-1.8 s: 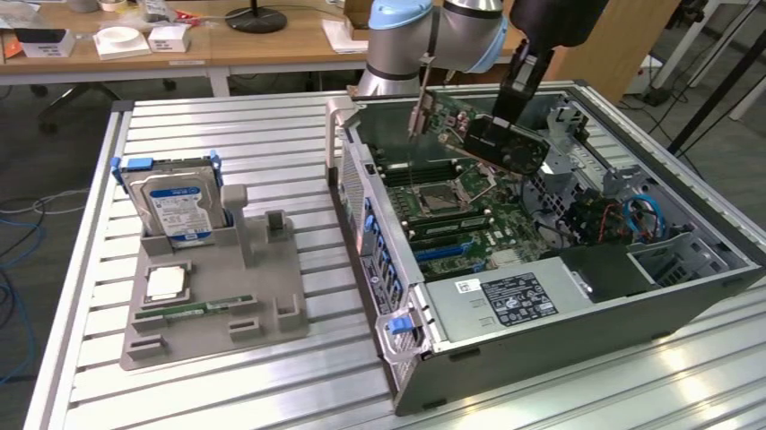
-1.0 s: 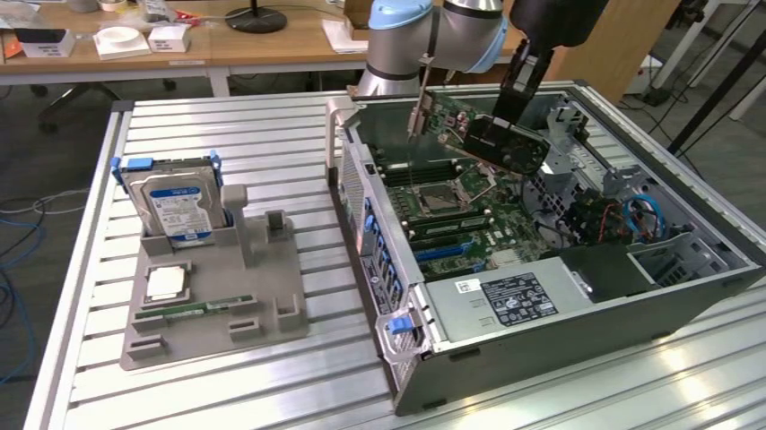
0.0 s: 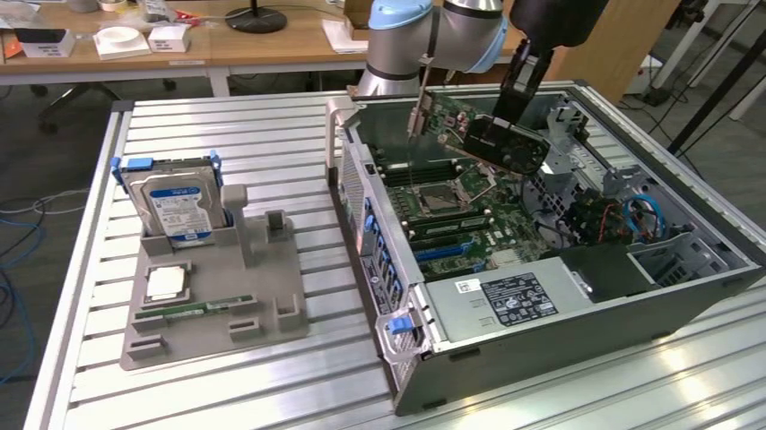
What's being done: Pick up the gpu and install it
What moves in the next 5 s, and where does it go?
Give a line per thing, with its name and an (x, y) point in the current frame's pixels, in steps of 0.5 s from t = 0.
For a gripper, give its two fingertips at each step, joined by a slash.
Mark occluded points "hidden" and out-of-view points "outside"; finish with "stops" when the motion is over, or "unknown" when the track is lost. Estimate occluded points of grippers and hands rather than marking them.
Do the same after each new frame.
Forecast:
gripper: (497, 133)/(493, 140) (496, 133)/(494, 140) (496, 133)/(494, 140) (496, 133)/(494, 141) (496, 133)/(494, 141) (499, 133)/(497, 140) (501, 133)/(500, 140) (504, 132)/(503, 140) (506, 132)/(505, 140) stops

